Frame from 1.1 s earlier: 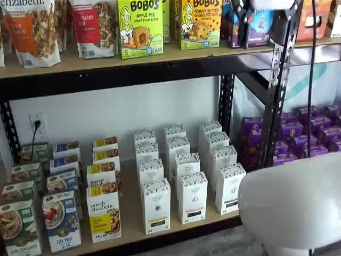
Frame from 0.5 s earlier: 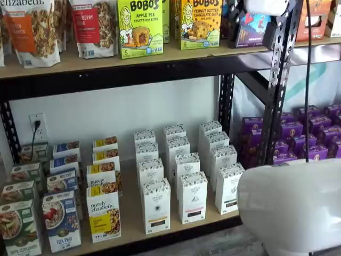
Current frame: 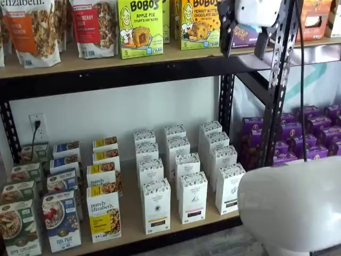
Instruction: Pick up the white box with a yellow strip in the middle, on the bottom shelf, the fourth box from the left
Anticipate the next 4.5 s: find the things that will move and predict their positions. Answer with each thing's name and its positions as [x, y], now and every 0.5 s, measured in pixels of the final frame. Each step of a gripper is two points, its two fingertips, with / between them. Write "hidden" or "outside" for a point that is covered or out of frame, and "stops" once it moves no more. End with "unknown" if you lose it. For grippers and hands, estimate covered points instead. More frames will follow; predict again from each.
gripper: [226, 52]/[257, 55] [216, 71]/[247, 74] [209, 96]/[238, 94] [200, 113]/[227, 108] [186, 125]/[212, 118] [177, 135]/[202, 130] [172, 147]/[195, 142] [167, 162]/[189, 156] [161, 178]/[182, 173] [156, 188]/[177, 183]

